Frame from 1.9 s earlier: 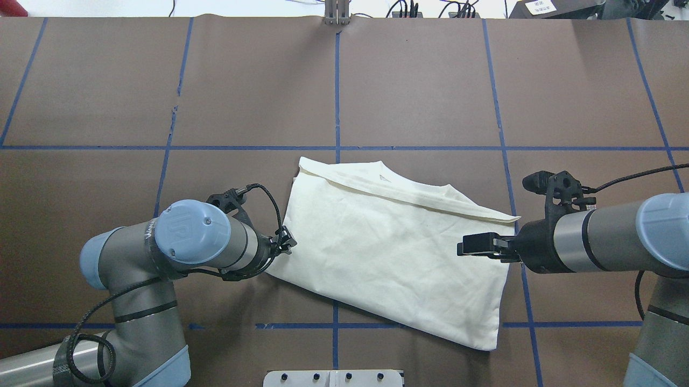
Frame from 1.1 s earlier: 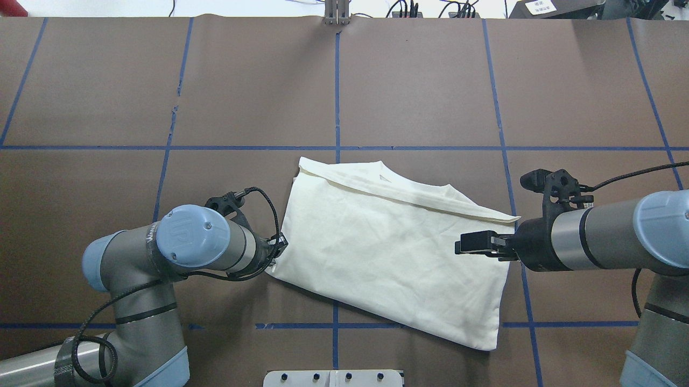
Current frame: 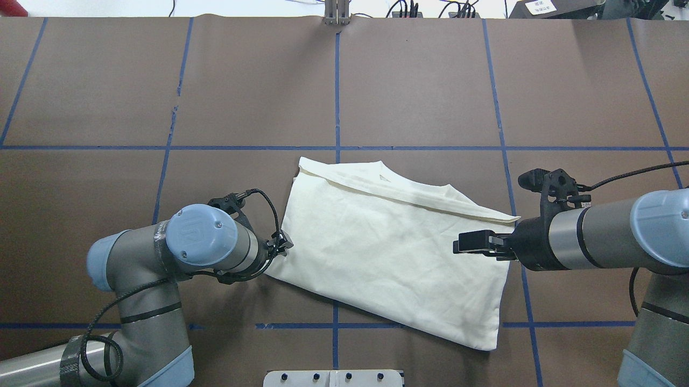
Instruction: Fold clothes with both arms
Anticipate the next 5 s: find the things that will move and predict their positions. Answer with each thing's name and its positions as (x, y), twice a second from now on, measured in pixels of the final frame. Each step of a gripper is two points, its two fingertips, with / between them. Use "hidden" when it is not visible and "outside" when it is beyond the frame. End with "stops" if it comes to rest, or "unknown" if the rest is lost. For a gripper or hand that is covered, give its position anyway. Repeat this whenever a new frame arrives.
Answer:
cream white shirt: (394, 249) (394, 249) (392, 248) (368, 232) (342, 209) (335, 194) stops
robot's left gripper: (249, 271)/(283, 251) (267, 263)/(270, 261) (262, 245)/(263, 245) (242, 174)/(243, 174) (259, 108)/(259, 108) (275, 89)/(276, 88) (281, 84)/(282, 83) (264, 74)/(286, 68) (226, 79)/(264, 71) (200, 96)/(244, 87) (195, 109)/(240, 100)
robot's right gripper: (455, 248)/(494, 254) (455, 247)/(495, 253) (456, 246)/(495, 253) (459, 241)/(499, 249) (463, 234)/(503, 242) (464, 232)/(503, 240) (462, 230)/(501, 238) (452, 223)/(492, 232) (419, 216)/(461, 224) (387, 245)/(431, 248) (377, 258)/(420, 260)

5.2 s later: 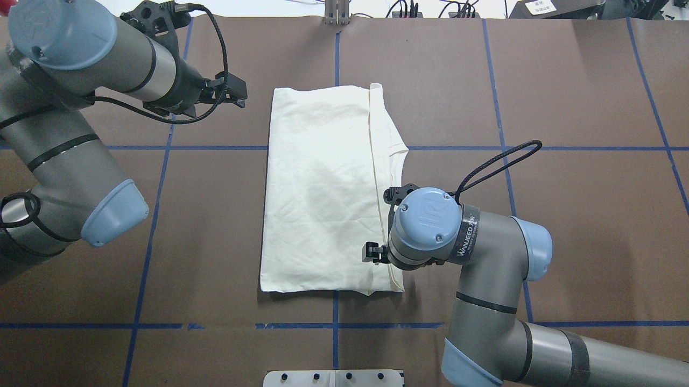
robot's left gripper: (197, 111)/(241, 103) (199, 116)/(244, 108) (203, 121)/(248, 112) (204, 123)/(248, 115) (210, 130)/(254, 122) (213, 134)/(256, 125) (231, 183)/(271, 163) (257, 267)/(290, 240) (262, 298)/(291, 274) (266, 297)/(286, 279) (274, 286)/(275, 285)
robot's right gripper: (378, 260)/(420, 262) (382, 267)/(423, 268) (390, 271)/(431, 272) (397, 264)/(438, 266) (411, 251)/(452, 253) (417, 230)/(459, 231) (395, 220)/(438, 220) (382, 219)/(428, 220) stops

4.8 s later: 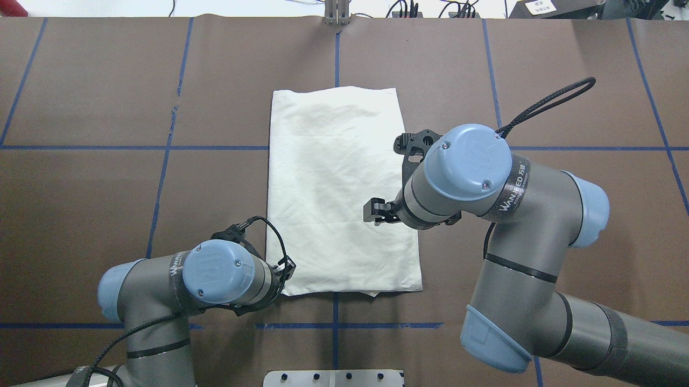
robot's right gripper: (378, 221)/(424, 223) (377, 221)/(423, 223) (373, 236)/(418, 249) (359, 259)/(398, 281) (362, 266)/(396, 291) (371, 273)/(404, 298) (371, 274)/(405, 299) (372, 274)/(404, 298) (374, 275)/(401, 295) (381, 278)/(388, 283) (381, 274)/(383, 275)

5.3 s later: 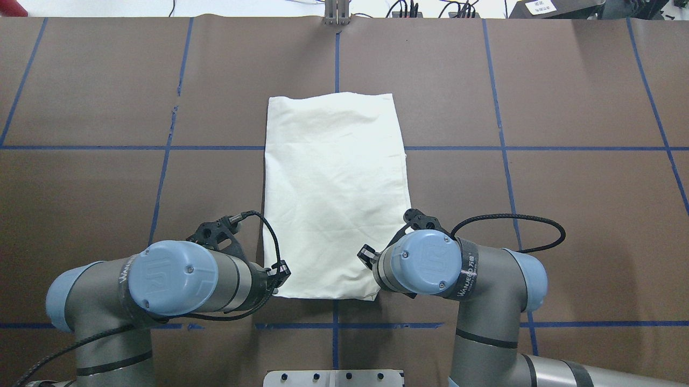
cream white shirt: (337, 199) (335, 236) (332, 231) (331, 218) (334, 199) (334, 189) stops
robot's left gripper: (273, 288)/(274, 287) (267, 321)/(268, 321) (256, 335)/(257, 334) (263, 252)/(265, 251) (276, 165)/(277, 165) (266, 134)/(275, 130) (248, 130)/(283, 114) (265, 155)/(296, 138) (276, 168)/(304, 152) (284, 197)/(312, 183) (283, 214)/(312, 201)
robot's right gripper: (379, 273)/(381, 275) (387, 313)/(389, 314) (387, 318)/(389, 320) (379, 233)/(381, 235) (369, 169)/(371, 171) (373, 143)/(383, 151) (386, 108)/(416, 128) (419, 95)/(455, 113) (430, 91)/(468, 106) stops

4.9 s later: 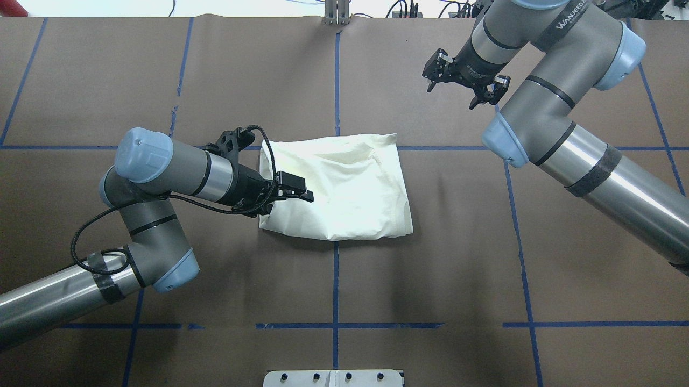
cream white shirt: (335, 188) (337, 193) (337, 197) stops
robot's left gripper: (283, 211)/(312, 198) (292, 239)/(321, 228) (301, 256)/(331, 246) (282, 275)/(312, 266) (244, 237)/(275, 228) (145, 137)/(180, 134) outside/(45, 82) outside outside outside outside
robot's right gripper: (431, 90)/(469, 105) (431, 89)/(469, 105) (432, 87)/(470, 103) (435, 84)/(473, 100) (455, 92)/(494, 104) (523, 104)/(565, 108) (629, 127)/(672, 124) outside outside outside outside

